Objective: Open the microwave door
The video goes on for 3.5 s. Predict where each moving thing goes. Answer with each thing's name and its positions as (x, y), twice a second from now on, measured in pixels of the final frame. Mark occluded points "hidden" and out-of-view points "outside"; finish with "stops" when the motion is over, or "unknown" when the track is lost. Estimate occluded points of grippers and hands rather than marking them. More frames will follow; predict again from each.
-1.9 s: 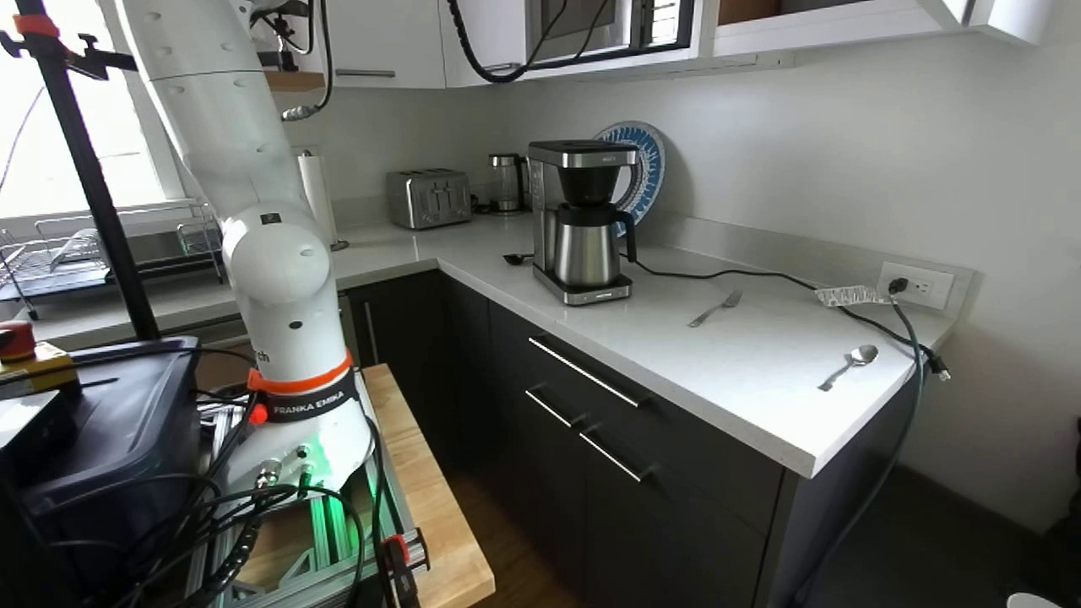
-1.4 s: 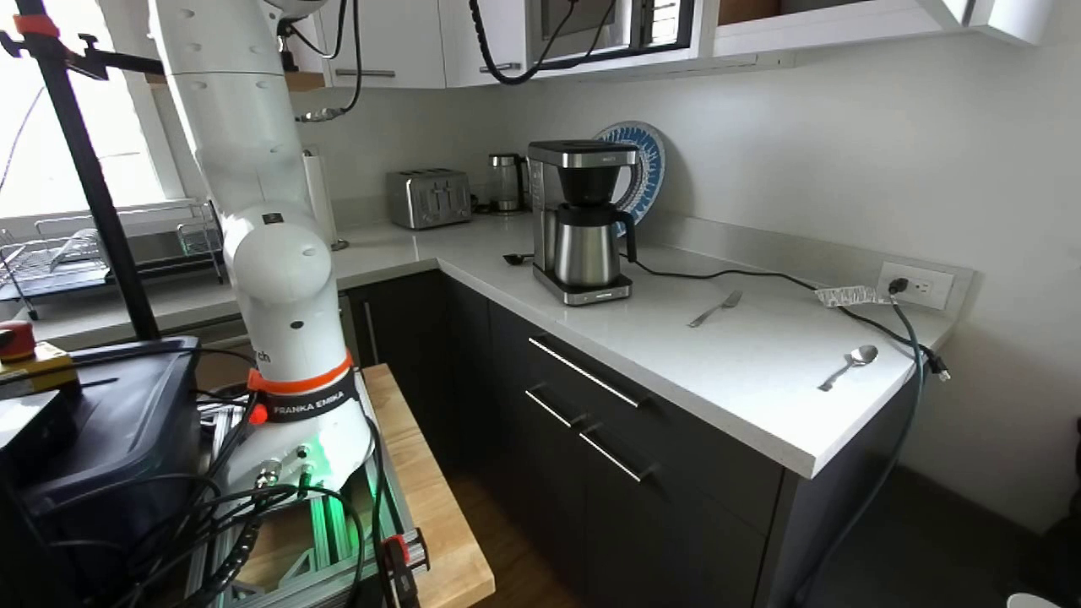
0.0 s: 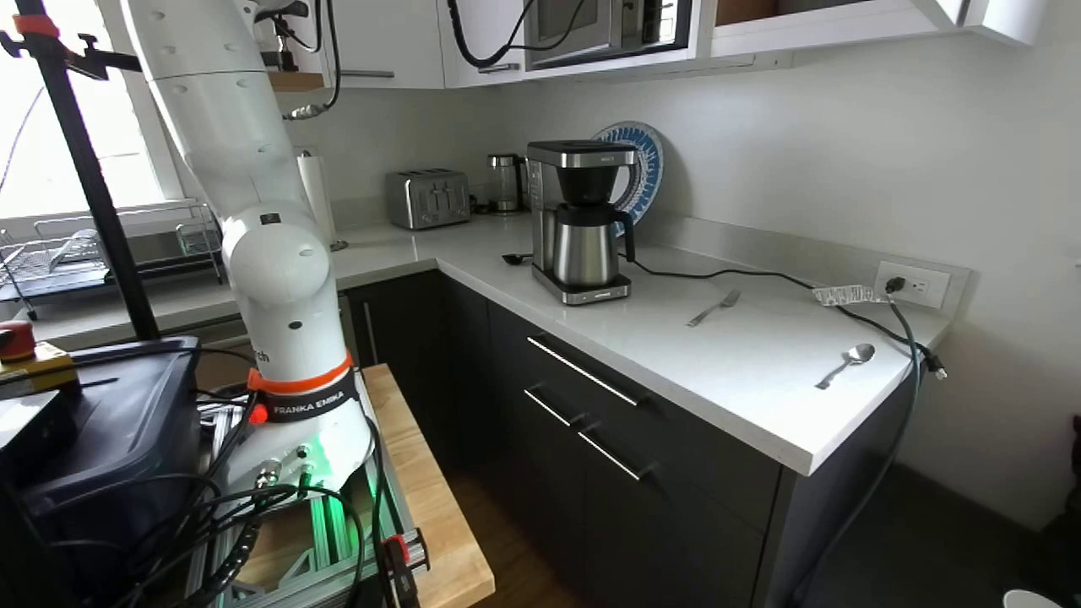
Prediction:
stainless steel microwave door: (573, 25) (554, 25) (535, 27) (520, 27) stops

